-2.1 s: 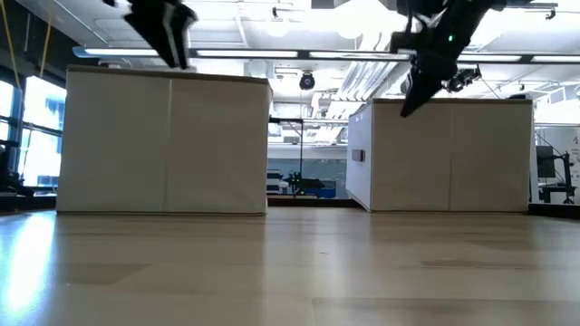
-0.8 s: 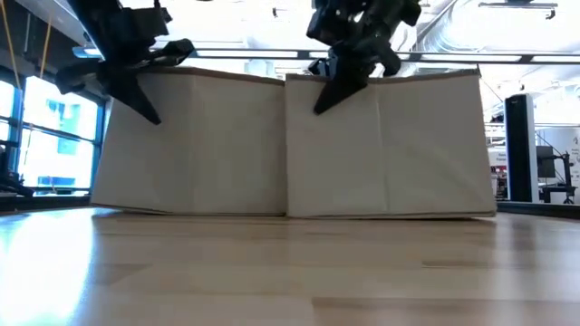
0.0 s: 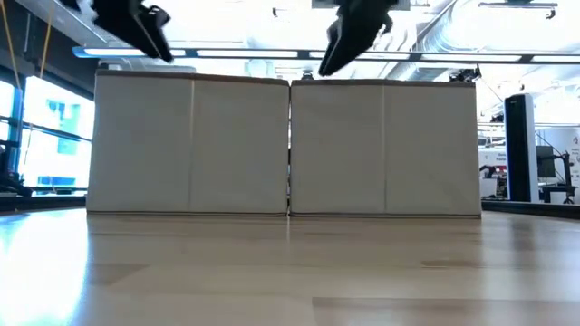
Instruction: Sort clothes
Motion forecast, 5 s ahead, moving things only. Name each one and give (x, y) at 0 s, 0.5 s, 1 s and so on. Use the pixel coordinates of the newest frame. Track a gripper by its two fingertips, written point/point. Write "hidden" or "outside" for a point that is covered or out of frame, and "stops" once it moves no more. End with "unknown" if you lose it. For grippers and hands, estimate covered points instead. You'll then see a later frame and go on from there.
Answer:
beige fabric storage bin: (189, 144) (189, 144) (212, 143) (206, 145) (199, 146) stops
robot's left gripper: (172, 62)/(159, 60) (88, 76)/(76, 69) (149, 94)/(145, 98) (153, 83)/(150, 84) (141, 5)/outside (136, 7)/(136, 7) (164, 39)/(164, 39) (131, 69)/(131, 69) (124, 60)/(124, 60) (120, 45)/(120, 45) (117, 58)/(117, 58)
robot's right gripper: (325, 78)/(320, 78) (390, 77)/(381, 88) (391, 149)/(389, 142) (384, 118)/(382, 117) (449, 9)/(442, 23) outside outside (503, 14)/(503, 14) (498, 48)/(498, 48) (487, 58)/(487, 58) (487, 58)/(487, 58)

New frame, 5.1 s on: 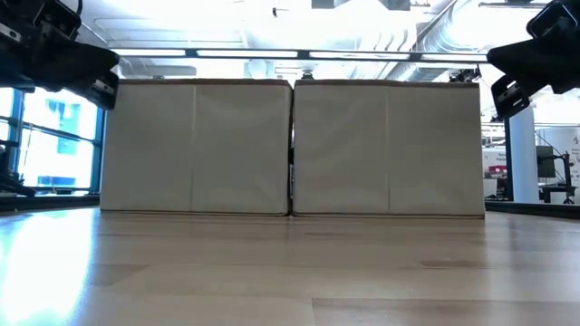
robot's right gripper: (487, 58)/(487, 58) (461, 75)/(461, 75) (452, 99)/(452, 99) (450, 101)/(450, 101) (473, 69)/(473, 69) (471, 88)/(471, 88) (469, 94)/(469, 94) stops

